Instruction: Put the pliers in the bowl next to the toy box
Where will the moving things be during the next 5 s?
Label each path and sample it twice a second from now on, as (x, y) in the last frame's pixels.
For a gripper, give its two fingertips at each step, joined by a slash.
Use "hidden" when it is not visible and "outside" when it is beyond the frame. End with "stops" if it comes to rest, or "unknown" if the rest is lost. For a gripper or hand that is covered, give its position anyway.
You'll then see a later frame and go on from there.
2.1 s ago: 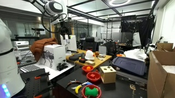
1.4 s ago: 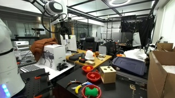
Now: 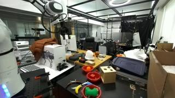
gripper: (70, 39)/(65, 39) (70, 39)/(65, 39) (70, 39)/(65, 39) (70, 39)/(65, 39) (70, 39)/(65, 39) (70, 39)/(65, 39) (70, 39)/(65, 39) (70, 39)/(65, 39) (71, 39)/(66, 39) (80, 37)/(75, 38) (91, 43)/(85, 43)

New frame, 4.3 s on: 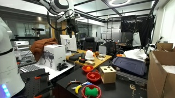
gripper: (76, 37)/(71, 38) (88, 40)/(83, 40) (93, 49)/(87, 48) (94, 56)/(88, 54) (95, 63)/(89, 60) (93, 68)/(88, 64) (92, 72)/(87, 68) (93, 72)/(87, 68) (94, 69)/(88, 66) stops

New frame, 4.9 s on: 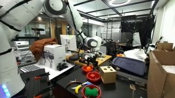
gripper: (93, 70)/(88, 66) (90, 72)/(85, 68) (84, 78)/(80, 74) (82, 82)/(79, 78) (80, 84)/(78, 79) (80, 81)/(78, 77) (77, 80)/(76, 75) (74, 80)/(74, 75) (73, 81)/(74, 76) (72, 83)/(74, 78) (72, 85)/(74, 79)

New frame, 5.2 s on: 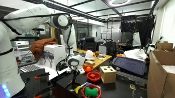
pliers with red and black handles: (73, 83) (74, 82) (74, 82) (74, 81) (76, 78) (77, 75) (78, 73) (80, 72) (83, 71) (86, 70) (88, 71)
gripper: (73, 84)/(74, 80) (74, 83)/(73, 81) (74, 83)/(73, 81) (74, 82)/(73, 80) (75, 80)/(75, 78) (76, 77)/(75, 75) (76, 75)/(75, 73) (78, 73)/(77, 71) (82, 72)/(81, 70) (85, 71)/(84, 70) (89, 72)/(88, 71)

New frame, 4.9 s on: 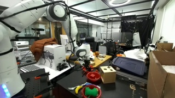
pliers with red and black handles: (88, 71) (90, 73) (91, 74) (91, 75) (90, 74) (90, 73) (91, 73) (92, 73) (93, 73) (93, 75) (94, 75)
gripper: (88, 72)/(87, 70) (91, 73)/(90, 72) (93, 75)/(91, 74) (92, 76)/(91, 75) (90, 76)/(88, 76) (91, 74)/(89, 73) (92, 72)/(90, 72) (94, 72)/(92, 72) (95, 74)/(94, 74) stops

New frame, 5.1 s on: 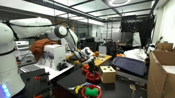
gripper: (96, 74)/(93, 75) (97, 73)/(92, 74) (96, 71)/(90, 72) (91, 70)/(85, 68) (88, 66)/(83, 63) (85, 63)/(80, 60) (84, 61)/(80, 57) (82, 54)/(78, 51) (79, 46)/(76, 44) (78, 40)/(75, 39) (76, 35)/(73, 35)

